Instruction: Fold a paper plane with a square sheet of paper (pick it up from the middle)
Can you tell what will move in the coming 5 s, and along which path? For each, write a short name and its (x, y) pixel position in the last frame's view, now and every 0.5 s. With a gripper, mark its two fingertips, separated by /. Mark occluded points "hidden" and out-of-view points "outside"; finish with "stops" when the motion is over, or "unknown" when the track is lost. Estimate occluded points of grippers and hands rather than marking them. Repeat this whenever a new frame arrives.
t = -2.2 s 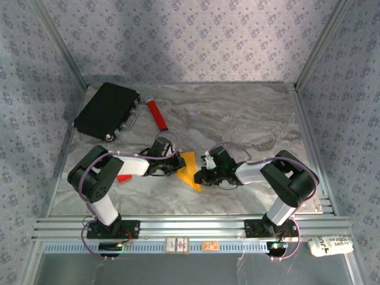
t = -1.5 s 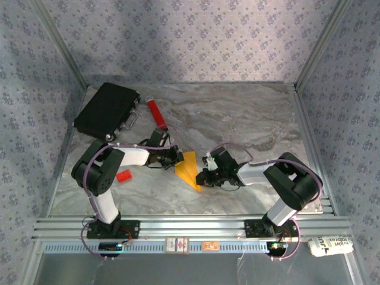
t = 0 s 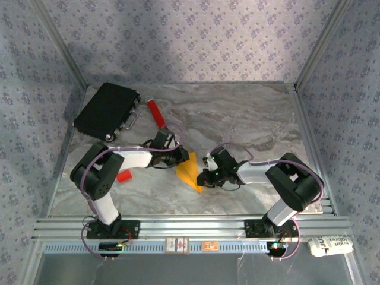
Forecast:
robot's right gripper: (197, 184)/(197, 185) (196, 179)/(196, 179) (191, 177)/(191, 177) (198, 185)/(198, 185) (187, 172)/(187, 173) (192, 180)/(192, 180) (202, 192)/(202, 192) (206, 195)/(207, 195) (203, 191)/(208, 193) (202, 192)/(206, 194) (201, 188)/(204, 190)

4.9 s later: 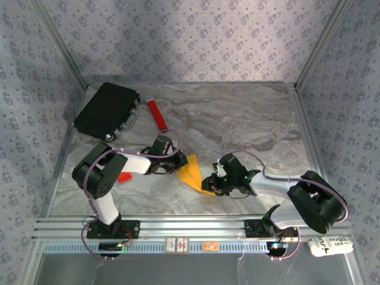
orange folded paper: (191, 172) (192, 171) (193, 170) (202, 159) (213, 146) (221, 140) (227, 136) (223, 145) (216, 153) (213, 157) (213, 160)
robot's left gripper: (187, 163)/(188, 163) (187, 163)/(188, 163) (185, 163)/(190, 159) (182, 157)/(188, 152) (178, 158)/(184, 155) (174, 157)/(181, 153) (162, 157)/(173, 151) (155, 157)/(169, 149) (148, 157)/(162, 149) (151, 161)/(165, 153) (158, 163)/(172, 155)
robot's right gripper: (201, 189)/(205, 191) (201, 188)/(203, 189) (203, 187)/(203, 187) (215, 177)/(215, 177) (222, 166)/(222, 166) (232, 161)/(232, 161) (238, 158)/(238, 158) (235, 163)/(236, 163) (214, 173)/(218, 170) (217, 166)/(220, 166) (211, 167)/(212, 168)

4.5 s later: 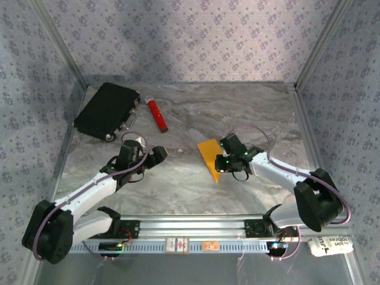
orange folded paper: (213, 157) (213, 160) (212, 163) (212, 164) stops
robot's left gripper: (151, 161)/(165, 153) (158, 163)/(172, 155) (159, 164)/(173, 155) (161, 163)/(174, 154) (179, 160)/(192, 155) (207, 157)/(211, 156) (208, 160)/(212, 159) (207, 164)/(211, 162) (207, 163)/(210, 162) stops
robot's right gripper: (217, 166)/(220, 166) (211, 167)/(212, 168) (209, 173)/(210, 174) (205, 173)/(206, 175) (229, 164)/(230, 166) (233, 169)/(235, 171) (227, 169)/(230, 171) (222, 168)/(225, 171) stops

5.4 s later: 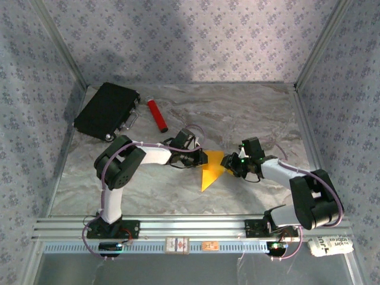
robot's left gripper: (206, 163)/(207, 163) (206, 164)/(207, 163) (206, 164)/(207, 163) (206, 164)/(207, 163) (205, 164)/(207, 163) (205, 164)/(206, 163) (205, 164)/(206, 163) (204, 164)/(206, 163) (197, 168)/(204, 168) (199, 175)/(210, 180) (204, 173)/(212, 179)
robot's right gripper: (221, 165)/(226, 169) (222, 157)/(226, 161) (221, 157)/(225, 161) (218, 159)/(222, 162) (217, 163)/(221, 167) (216, 162)/(219, 166) (217, 161)/(220, 163) (218, 162)/(219, 163) (219, 160)/(219, 160) (220, 158)/(220, 158) (221, 157)/(221, 157)

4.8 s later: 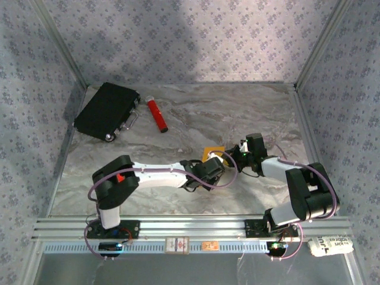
orange folded paper: (211, 163) (212, 162) (212, 162) (213, 163) (213, 163) (213, 163) (214, 162) (216, 163) (218, 163) stops
robot's left gripper: (204, 173)/(214, 180) (203, 174)/(208, 178) (202, 175)/(206, 178) (204, 176)/(204, 176) (204, 177)/(204, 177) (205, 176)/(206, 176) (207, 177)/(208, 178) (210, 176)/(210, 176) (212, 178)/(212, 178) stops
robot's right gripper: (220, 157)/(220, 158) (221, 156)/(221, 157) (221, 157)/(221, 158) (221, 157)/(222, 158) (229, 157)/(234, 163) (229, 159)/(234, 165) (224, 163)/(227, 166) (217, 165)/(218, 166) (215, 164)/(216, 165) (215, 166)/(215, 166) (218, 164)/(218, 165)

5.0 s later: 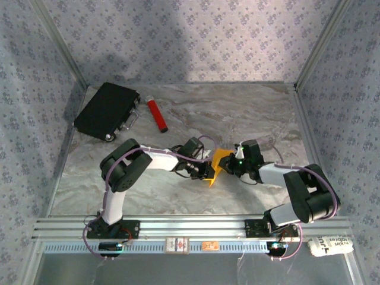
robot's left gripper: (215, 179)/(215, 179) (215, 178)/(215, 178) (215, 178)/(215, 178) (215, 178)/(215, 178) (215, 178)/(215, 178) (215, 179)/(215, 179) (214, 181)/(214, 181) (213, 183)/(214, 183) (213, 185)/(213, 185) (213, 186)/(213, 186) (208, 192)/(209, 192)

